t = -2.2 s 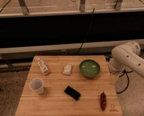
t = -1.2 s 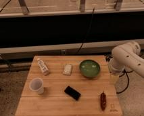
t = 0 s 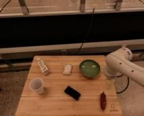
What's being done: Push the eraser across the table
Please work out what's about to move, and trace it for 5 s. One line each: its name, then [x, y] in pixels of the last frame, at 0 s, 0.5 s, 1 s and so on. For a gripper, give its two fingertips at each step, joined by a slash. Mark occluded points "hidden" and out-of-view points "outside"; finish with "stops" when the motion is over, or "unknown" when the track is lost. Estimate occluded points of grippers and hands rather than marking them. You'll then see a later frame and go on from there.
robot's right gripper: [108, 88]/[103, 71] [103, 91]/[97, 75] [101, 94]/[95, 78] [99, 97]/[92, 81] [98, 100]/[91, 84] [97, 102]/[89, 86] [95, 104]/[88, 87] [92, 101]/[88, 92] [88, 98]/[87, 96] [82, 98]/[82, 96] [78, 97]/[77, 95]

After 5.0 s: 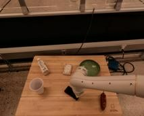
black eraser: [72, 93] [72, 93] [72, 92] [71, 92] [70, 91] [69, 90] [69, 89] [68, 88] [68, 87] [68, 86] [68, 85]
robot's right gripper: [78, 97]/[77, 95] [75, 97]/[74, 95] [74, 96]/[73, 95] [74, 96]/[73, 94] [72, 95]/[71, 93] [72, 94]/[71, 92] [72, 92]/[71, 91] [71, 91]/[70, 90] [71, 90]/[70, 89] [71, 89]/[70, 88] [71, 88]/[70, 87]

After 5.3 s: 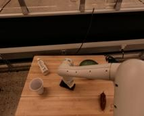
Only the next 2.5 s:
black eraser: [68, 85] [67, 84] [66, 84] [66, 83] [65, 83] [63, 82]
robot's right gripper: [70, 87]/[69, 86] [70, 87]/[69, 86] [69, 86]/[68, 85] [68, 86]/[67, 85] [67, 85]/[66, 84] [66, 85]/[65, 84]

